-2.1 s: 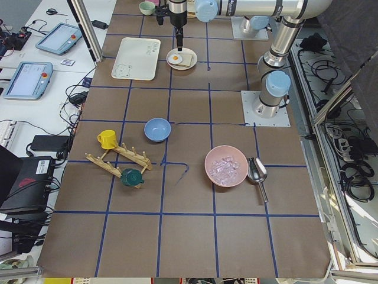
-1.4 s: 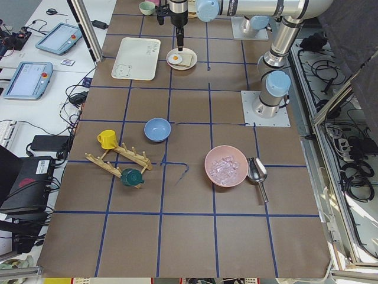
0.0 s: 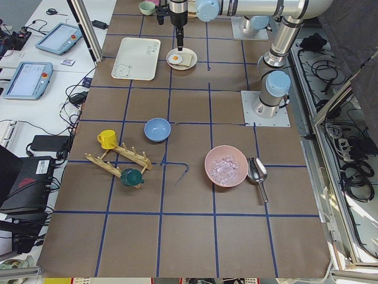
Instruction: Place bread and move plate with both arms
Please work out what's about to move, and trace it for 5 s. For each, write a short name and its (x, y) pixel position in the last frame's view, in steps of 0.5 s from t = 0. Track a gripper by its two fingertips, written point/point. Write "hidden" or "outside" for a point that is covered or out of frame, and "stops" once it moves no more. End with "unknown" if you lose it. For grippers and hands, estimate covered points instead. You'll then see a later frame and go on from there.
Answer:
robot's right gripper: outside outside outside (184, 2)/outside (180, 10)/outside (182, 12)/(184, 2) (187, 14)/(189, 6) (188, 13)/(189, 8) (190, 12)/(190, 11) (190, 10)/(190, 9) (187, 2)/(187, 1)

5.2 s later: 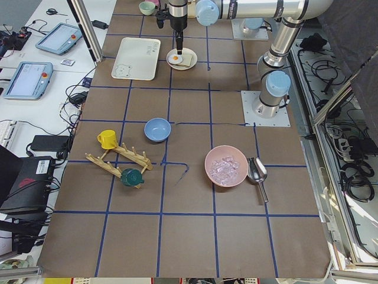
bread slice with brown crust: hidden hidden (182, 43) (182, 48) (181, 53) (181, 58) (181, 59) (181, 59) hidden hidden hidden
robot's left gripper: (180, 55)/(179, 43) (180, 55)/(179, 43) (180, 56)/(179, 44) (179, 56)/(179, 44) (180, 58)/(179, 46) (179, 58)/(178, 46) (178, 62)/(177, 50) (177, 70)/(175, 58) (173, 70)/(172, 59) (173, 71)/(173, 63) (175, 73)/(175, 66)
robot's right gripper: (183, 1)/(183, 0) (180, 21)/(180, 20) (183, 43)/(183, 43) (183, 53)/(184, 53) (183, 54)/(184, 54) (176, 54)/(178, 49) (169, 33)/(170, 25) (174, 8)/(174, 0) outside stops

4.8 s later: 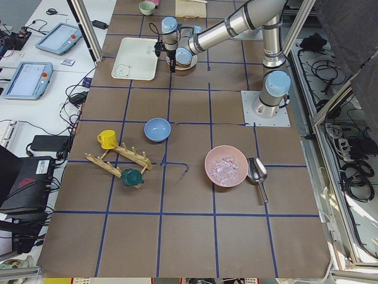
cream round plate: (182, 59) (182, 59) (180, 58) (178, 56) (175, 53) (169, 50) (156, 51) (142, 52) (137, 53) stops
bread slice with brown crust: hidden hidden hidden (177, 56) (174, 52) (171, 49) hidden hidden hidden hidden (137, 54)
robot's left gripper: (174, 73)/(174, 65) (176, 73)/(177, 66) (177, 70)/(177, 69) (175, 68)/(175, 68) (172, 63)/(172, 62) (159, 58)/(159, 57) (140, 57)/(140, 57) (135, 63)/(135, 62) (135, 66)/(135, 62) (136, 66)/(136, 53) (146, 60)/(146, 48)

